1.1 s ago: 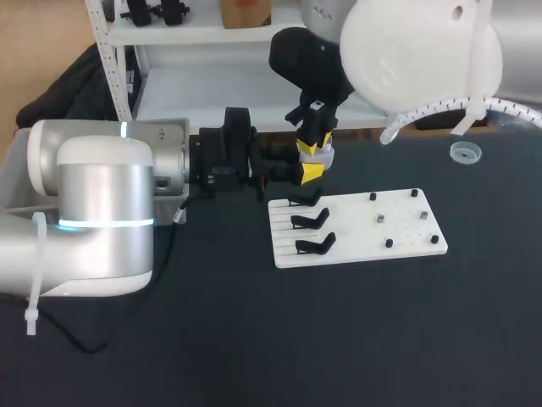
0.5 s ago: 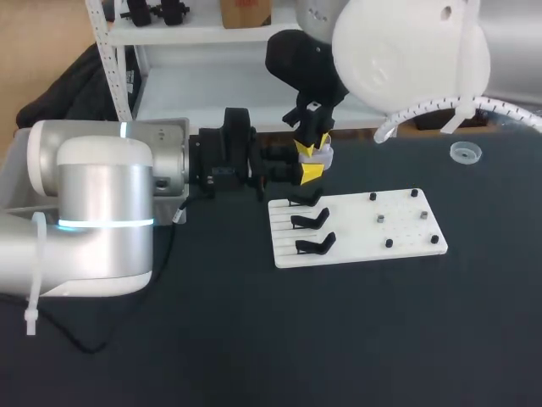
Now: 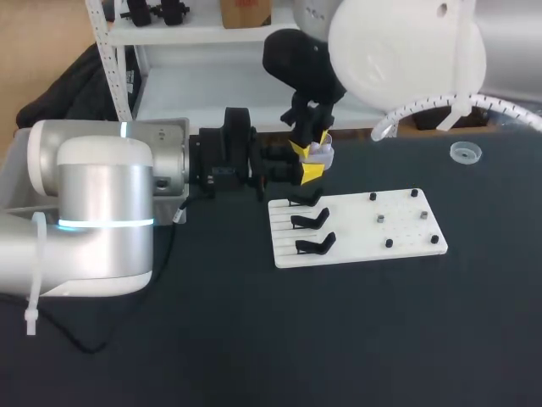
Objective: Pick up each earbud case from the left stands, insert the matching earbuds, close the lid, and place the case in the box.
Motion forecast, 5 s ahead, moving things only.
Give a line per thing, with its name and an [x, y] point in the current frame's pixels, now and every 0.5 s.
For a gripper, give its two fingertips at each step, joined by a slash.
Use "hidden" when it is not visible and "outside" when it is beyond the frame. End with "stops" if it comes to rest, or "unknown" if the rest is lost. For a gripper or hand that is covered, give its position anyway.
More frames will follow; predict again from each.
lavender earbud case: [317, 153] [317, 153] [317, 153] [316, 153] [316, 153] [316, 153] [317, 154] [317, 155] [317, 156] [274, 142] [203, 119]
robot's left gripper: [318, 157]/[321, 167] [318, 157]/[321, 167] [318, 157]/[321, 167] [318, 157]/[321, 167] [318, 157]/[321, 167] [318, 157]/[321, 167] [318, 157]/[321, 167] [318, 157]/[321, 167] [318, 158]/[321, 168] [318, 157]/[321, 167] [244, 114]/[247, 125]
robot's right gripper: [304, 153]/[315, 144] [305, 149]/[316, 140] [304, 141]/[316, 131] [329, 134]/[335, 129] [327, 156]/[334, 151] [322, 158]/[328, 153] [312, 138]/[319, 133] [309, 114]/[325, 106] [316, 137]/[331, 128] [332, 115]/[353, 108] [380, 161]/[434, 159]

